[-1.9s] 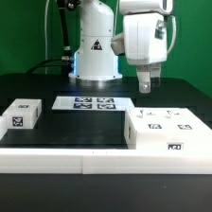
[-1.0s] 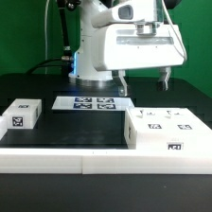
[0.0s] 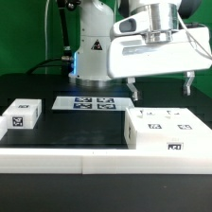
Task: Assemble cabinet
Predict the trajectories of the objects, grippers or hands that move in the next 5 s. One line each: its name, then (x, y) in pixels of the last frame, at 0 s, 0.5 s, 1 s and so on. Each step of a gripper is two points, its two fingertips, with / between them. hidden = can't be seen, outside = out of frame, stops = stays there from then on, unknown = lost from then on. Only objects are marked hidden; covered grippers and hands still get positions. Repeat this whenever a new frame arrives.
white two-door cabinet body: (167, 131) (167, 130) (166, 130) (166, 130) (166, 130) (166, 130) (166, 130) (166, 130) (167, 131) (167, 128) (169, 121)
gripper: (142, 100)/(182, 96) (133, 109)/(172, 108) (132, 109)/(172, 108) (133, 109)/(172, 108) (131, 123)/(169, 122) (131, 125)/(169, 124) (131, 128)/(169, 127) (147, 128)/(165, 127) (147, 128)/(157, 127) (147, 126)/(157, 125) (151, 104)/(161, 104)

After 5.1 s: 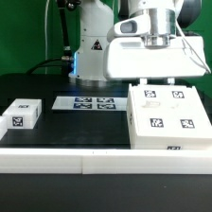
white two-door cabinet body: (169, 120) (169, 118) (169, 115) (170, 112) (170, 109) (170, 108) (168, 110) (173, 106) (170, 107) (173, 106) (172, 106)
gripper: (152, 101)/(163, 100) (152, 102)/(162, 101) (158, 86)/(168, 85) (158, 86)/(167, 85) (160, 77)/(168, 77) (161, 76)/(167, 76) (159, 71)/(163, 71) (165, 69)/(168, 69) (162, 71)/(164, 70) (166, 66)/(166, 66) (172, 65)/(172, 65)

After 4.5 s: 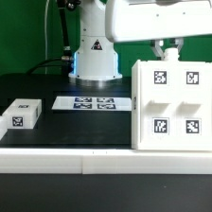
white two-door cabinet body: (173, 106) (172, 106) (170, 106) (168, 113) (166, 116) stops
gripper: (166, 66)/(166, 66) (172, 65)/(172, 65) (166, 66)/(166, 66) (171, 61)/(171, 61) (166, 67)/(166, 67) (156, 68)/(175, 66) (144, 69)/(186, 65) (131, 76)/(173, 74) (121, 77)/(163, 75) (57, 84)/(98, 83) (36, 85)/(77, 84)

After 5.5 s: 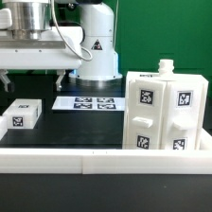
white rectangular cabinet top: (23, 113) (23, 113) (23, 113) (23, 113) (24, 113) (26, 110) (48, 89) (82, 63) (96, 57) (117, 49) (142, 40)
gripper: (11, 91)/(50, 91) (5, 95)/(43, 95) (3, 101)/(41, 102) (4, 108)/(41, 110) (10, 110)/(38, 111) (11, 110)/(37, 111) (26, 87)/(53, 87) (73, 57)/(103, 57) (82, 53)/(112, 53) (106, 45)/(137, 45) (128, 37)/(162, 36)

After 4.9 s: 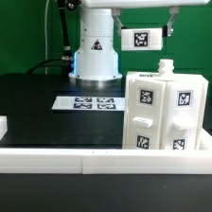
white two-door cabinet body: (165, 116) (165, 116) (165, 116) (166, 116) (167, 116) (167, 117) (167, 117) (168, 117) (170, 117) (172, 117) (172, 117)
white rectangular cabinet top: (142, 39) (144, 42) (159, 48) (171, 56) (172, 59) (172, 58) (169, 58) (168, 58) (170, 59) (174, 60) (175, 60)
gripper: (128, 36)/(162, 35) (124, 39)/(158, 38) (140, 41)/(176, 41) (148, 53)/(184, 53) (150, 56)/(186, 55) (150, 56)/(186, 55) (150, 56)/(187, 55) (154, 57)/(189, 55) (160, 58)/(188, 55) (170, 58)/(186, 55) (178, 58)/(184, 55)

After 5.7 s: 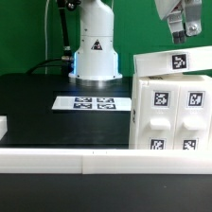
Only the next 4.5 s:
gripper: (180, 42)/(193, 34) (179, 43)/(204, 34) (171, 45)/outside (166, 46)/outside (165, 44)/outside (172, 46)/(208, 44) (177, 45)/(195, 45) (179, 46)/(181, 48) (179, 59)/(181, 58) (177, 59)/(180, 58)

